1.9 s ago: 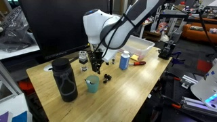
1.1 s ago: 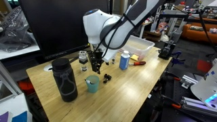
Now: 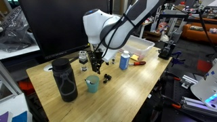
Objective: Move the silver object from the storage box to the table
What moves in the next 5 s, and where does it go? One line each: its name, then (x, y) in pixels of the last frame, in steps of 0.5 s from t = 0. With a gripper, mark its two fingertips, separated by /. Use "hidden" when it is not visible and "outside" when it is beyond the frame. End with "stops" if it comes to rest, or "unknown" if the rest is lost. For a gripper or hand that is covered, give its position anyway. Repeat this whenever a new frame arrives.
gripper: (106, 65)/(99, 73) (106, 64)/(99, 73) (104, 54)/(95, 61) (114, 46)/(103, 51) (114, 47)/(103, 52) (115, 43)/(104, 47) (125, 31)/(114, 34) (125, 33)/(114, 34) (124, 33)/(113, 33) (121, 37)/(112, 34) (120, 37)/(112, 34)

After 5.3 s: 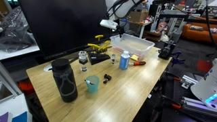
gripper: (120, 37)/(112, 34) (123, 35)/(116, 31) (124, 39)/(121, 34) (123, 41)/(121, 36) (124, 42)/(122, 37) (124, 46)/(123, 41) (124, 47)/(122, 43) (124, 48)/(122, 44) (124, 50)/(121, 46) (124, 49)/(122, 45) (123, 48)/(122, 44)

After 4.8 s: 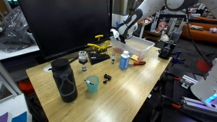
small silver metal tool: hidden hidden hidden hidden hidden hidden (126, 44) (126, 41) (124, 38) (121, 37) (118, 37)
gripper: (123, 48)/(121, 44) (124, 49)/(123, 45) (124, 50)/(122, 45) (125, 51)/(124, 47) (125, 51)/(124, 49) (125, 51)/(125, 50) (125, 48)/(125, 48) (125, 42)/(125, 42) (123, 38)/(123, 38) (119, 37)/(119, 37) (116, 38)/(116, 38)

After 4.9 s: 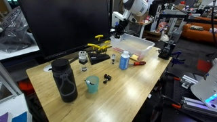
small silver metal tool: (118, 37) (118, 38) (113, 41) (110, 46) (111, 58) (111, 60) (110, 62) (108, 62) (111, 64) (109, 66) (109, 66)
gripper: (116, 38)/(115, 38) (116, 39)/(116, 39) (113, 41)/(112, 41) (109, 47)/(108, 47) (112, 60)/(110, 59) (111, 61)/(110, 61) (111, 63)/(110, 63) (109, 62)/(108, 62) (111, 64)/(110, 64) (110, 66)/(109, 66) (109, 66)/(108, 66)

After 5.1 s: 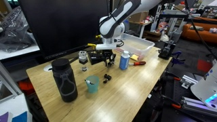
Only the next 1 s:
gripper: (110, 65)/(107, 65) (110, 65)/(103, 65) (110, 61)/(99, 61)

